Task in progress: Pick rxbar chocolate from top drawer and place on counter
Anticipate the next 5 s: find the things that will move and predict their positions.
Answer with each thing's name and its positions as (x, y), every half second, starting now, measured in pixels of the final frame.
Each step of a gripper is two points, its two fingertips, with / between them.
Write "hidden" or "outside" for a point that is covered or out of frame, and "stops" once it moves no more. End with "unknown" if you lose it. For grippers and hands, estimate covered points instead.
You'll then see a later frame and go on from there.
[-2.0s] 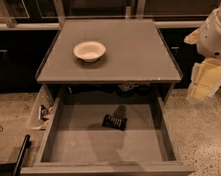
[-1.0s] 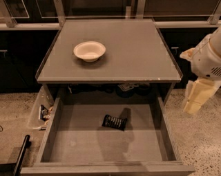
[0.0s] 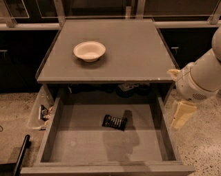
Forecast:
white robot gripper with yellow fingers: (167, 72)/(173, 129) (163, 76)/(165, 130) (159, 80)/(156, 132) (154, 84)/(152, 132) (151, 89)/(150, 136) (146, 94)/(142, 136) (134, 99)/(128, 137) (133, 100)/(127, 137) (127, 100)/(122, 139) (122, 101)/(118, 140) (121, 102)/(117, 140)

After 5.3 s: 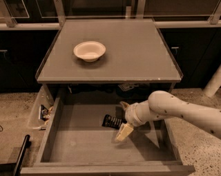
black RXBAR chocolate bar: (115, 123) (115, 123) (115, 123) (115, 123) (115, 123) (114, 126) (114, 127) (115, 123) (118, 118) (129, 107) (136, 95)
white robot gripper with yellow fingers: (121, 102)/(117, 141) (121, 104)/(117, 142) (120, 107)/(116, 142) (118, 110)/(115, 140) (116, 113)/(114, 137) (115, 118)/(113, 133) (114, 120)/(113, 132) (115, 116)/(114, 129) (119, 111)/(118, 125) (129, 100)/(129, 115) (137, 88)/(135, 104)

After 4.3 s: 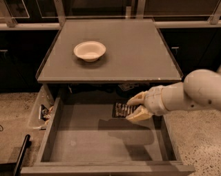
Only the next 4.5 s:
black RXBAR chocolate bar: (127, 110) (134, 99) (133, 88) (128, 77) (123, 66) (126, 60) (127, 57) (128, 57) (128, 59) (128, 61)
white robot gripper with yellow fingers: (127, 103)/(126, 118) (134, 92)/(133, 107) (134, 81)/(132, 96) (129, 71)/(128, 84) (125, 60)/(123, 73) (128, 54)/(125, 66) (129, 51)/(127, 63) (131, 48)/(128, 63) (135, 42)/(129, 67) (139, 36)/(130, 71)

